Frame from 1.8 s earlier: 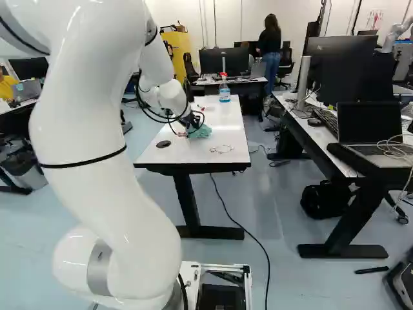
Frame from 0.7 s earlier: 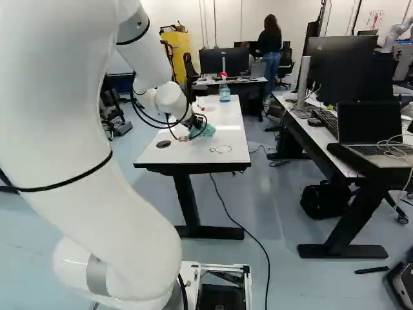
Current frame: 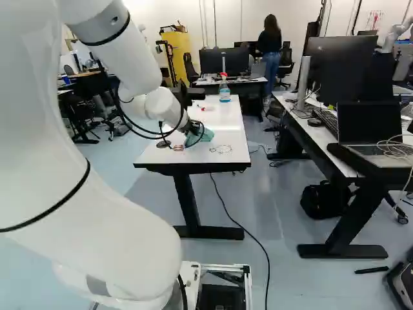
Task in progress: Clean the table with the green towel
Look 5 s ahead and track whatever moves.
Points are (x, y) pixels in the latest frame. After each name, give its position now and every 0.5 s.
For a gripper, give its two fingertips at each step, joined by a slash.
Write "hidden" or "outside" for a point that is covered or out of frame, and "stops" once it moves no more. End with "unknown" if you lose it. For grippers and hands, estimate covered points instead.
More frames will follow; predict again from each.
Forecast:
green towel: (199, 136) (199, 137) (201, 137) (205, 139) (206, 141) (205, 142) (205, 142) (205, 142) (210, 141) (219, 140) (227, 142)
robot's right gripper: (196, 135)/(199, 136) (195, 137)/(199, 138) (197, 136)/(200, 136) (201, 138)/(205, 138) (202, 141)/(206, 141) (202, 142)/(205, 142) (202, 144)/(205, 144) (202, 144)/(205, 145) (206, 141)/(209, 142) (215, 141)/(219, 141) (225, 142)/(228, 143)

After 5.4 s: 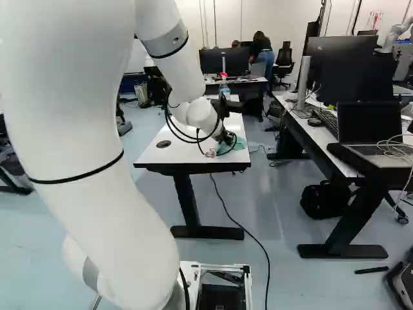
green towel: (232, 145) (224, 146) (217, 148) (214, 148) (218, 144) (226, 143) (235, 144) (237, 147) (230, 150) (222, 149) (213, 147)
robot's right gripper: (229, 145)/(232, 146) (224, 150)/(228, 151) (214, 151)/(218, 152) (208, 148)/(211, 149) (213, 144)/(216, 144) (223, 143)/(226, 144) (232, 144)/(235, 145) (234, 149)/(237, 150) (227, 152)/(231, 153) (217, 152)/(220, 152) (209, 148)/(213, 149)

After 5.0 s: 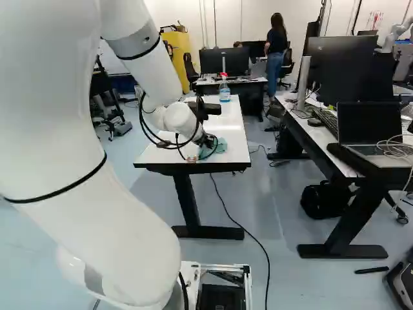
green towel: (213, 147) (213, 145) (212, 146) (208, 147) (205, 147) (201, 147) (201, 147) (198, 138) (206, 132) (209, 133) (210, 136)
robot's right gripper: (209, 148)/(213, 149) (210, 145)/(213, 146) (207, 146)/(211, 147) (205, 147)/(208, 148) (202, 148)/(206, 148) (199, 146)/(203, 147) (198, 147)/(202, 147) (195, 137)/(199, 137) (203, 131)/(206, 131) (206, 132)/(209, 133) (206, 135)/(209, 135)

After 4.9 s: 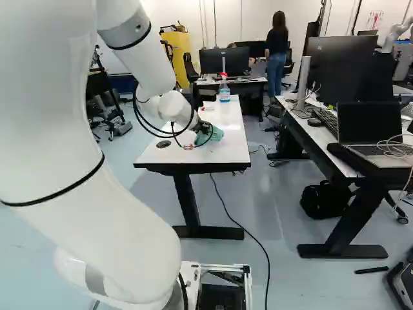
green towel: (210, 135) (210, 139) (210, 142) (209, 142) (209, 143) (212, 142) (216, 142) (220, 141) (228, 141) (235, 143) (232, 147)
robot's right gripper: (206, 134)/(209, 134) (206, 138)/(209, 138) (206, 141)/(209, 142) (206, 142)/(209, 143) (205, 145)/(209, 146) (205, 146)/(209, 146) (208, 144)/(211, 144) (217, 143)/(220, 143) (226, 143)/(229, 143) (233, 145)/(236, 146) (230, 150)/(234, 151)

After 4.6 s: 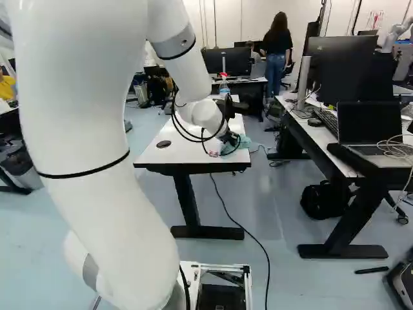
green towel: (236, 144) (231, 148) (222, 150) (216, 148) (219, 144) (227, 142) (235, 144) (233, 146) (225, 149) (216, 150) (211, 149)
robot's right gripper: (233, 146)/(236, 147) (229, 151)/(232, 152) (219, 152)/(222, 153) (210, 151)/(214, 151) (215, 146)/(219, 147) (224, 145)/(228, 146) (233, 146)/(237, 147) (232, 151)/(235, 152) (223, 153)/(226, 154) (212, 153)/(216, 154) (205, 152)/(208, 152)

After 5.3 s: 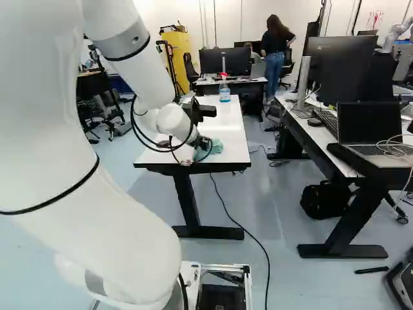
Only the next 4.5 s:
green towel: (208, 149) (208, 147) (208, 146) (207, 146) (205, 147) (201, 148) (193, 146) (184, 142) (176, 139) (169, 135)
robot's right gripper: (205, 150)/(208, 151) (204, 146)/(207, 147) (203, 145)/(206, 145) (205, 147)/(208, 147) (202, 148)/(206, 149) (200, 147)/(203, 148) (190, 146)/(194, 147) (181, 143)/(184, 143) (173, 140)/(177, 140) (167, 136)/(171, 136)

